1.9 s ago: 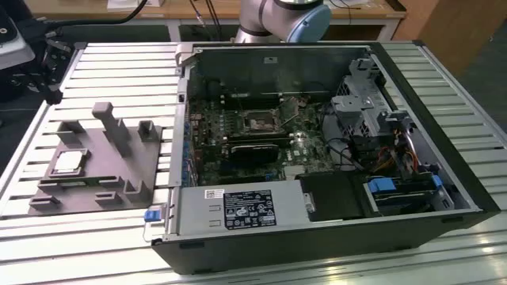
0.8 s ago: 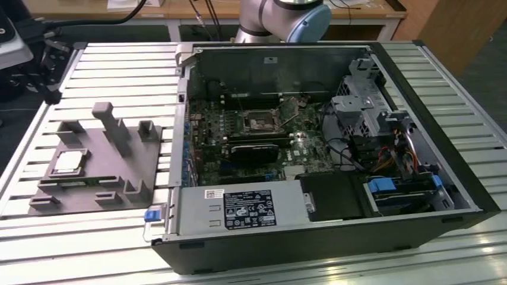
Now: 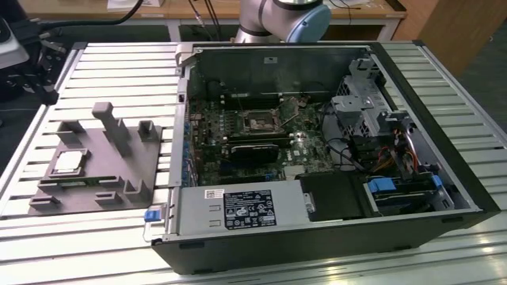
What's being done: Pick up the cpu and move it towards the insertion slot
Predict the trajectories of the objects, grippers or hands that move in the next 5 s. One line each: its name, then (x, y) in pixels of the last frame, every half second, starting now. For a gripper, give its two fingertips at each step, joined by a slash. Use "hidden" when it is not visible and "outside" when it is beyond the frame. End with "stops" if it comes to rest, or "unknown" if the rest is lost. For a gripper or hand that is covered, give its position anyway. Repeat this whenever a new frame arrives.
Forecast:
gripper: (60, 111)/(59, 112) (57, 112)/(57, 112) (55, 113)/(55, 113) (53, 113)/(52, 113) (50, 114)/(50, 114) (47, 115)/(47, 115) (45, 115)/(45, 116) (43, 116)/(42, 116) (40, 117)/(40, 117) (38, 117)/(38, 117) (36, 118)/(36, 118)

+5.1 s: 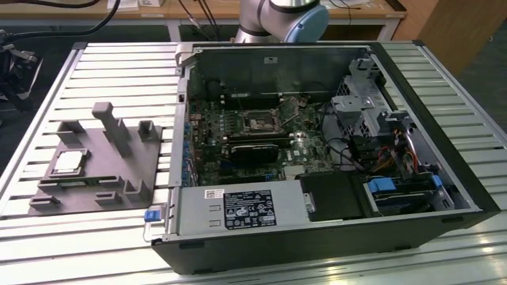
gripper: (36, 118)/(36, 118) (35, 119)/(34, 119) (34, 120)/(34, 120) (34, 121)/(33, 121) (34, 121)/(34, 121) (35, 122)/(34, 122) (36, 123)/(35, 123) (37, 125)/(36, 125) (38, 126)/(37, 126) stops

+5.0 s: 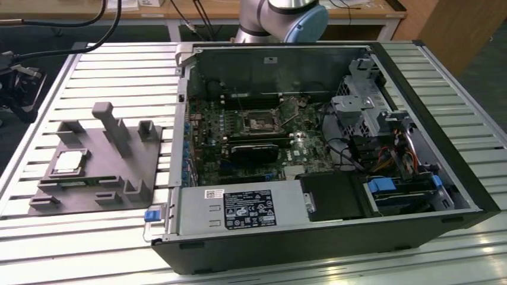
gripper: (40, 129)/(39, 129) (40, 130)/(40, 130) (41, 132)/(40, 132) (42, 134)/(41, 134) (50, 136)/(38, 136) (57, 136)/(32, 138) (63, 136)/(27, 139) (65, 137)/(26, 140) stops

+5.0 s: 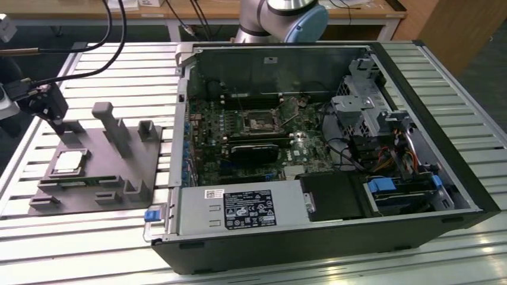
gripper: (67, 140)/(28, 142) (68, 140)/(29, 143) (68, 141)/(30, 144) (69, 142)/(30, 145) (70, 143)/(31, 146) (71, 145)/(33, 148) (72, 146)/(34, 149) (73, 148)/(35, 151) (74, 149)/(37, 152) stops

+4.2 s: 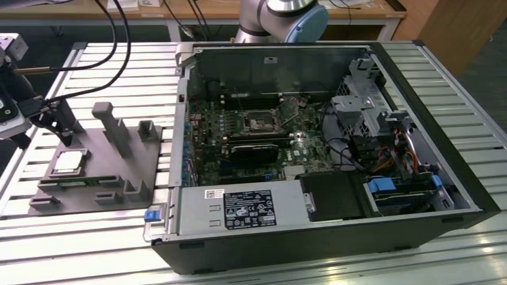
gripper: (74, 150)/(37, 153) (75, 151)/(38, 154) (76, 152)/(39, 155) (77, 153)/(40, 156) (78, 154)/(42, 157) (80, 155)/(44, 158) (81, 156)/(45, 159) (81, 157)/(46, 160) stops

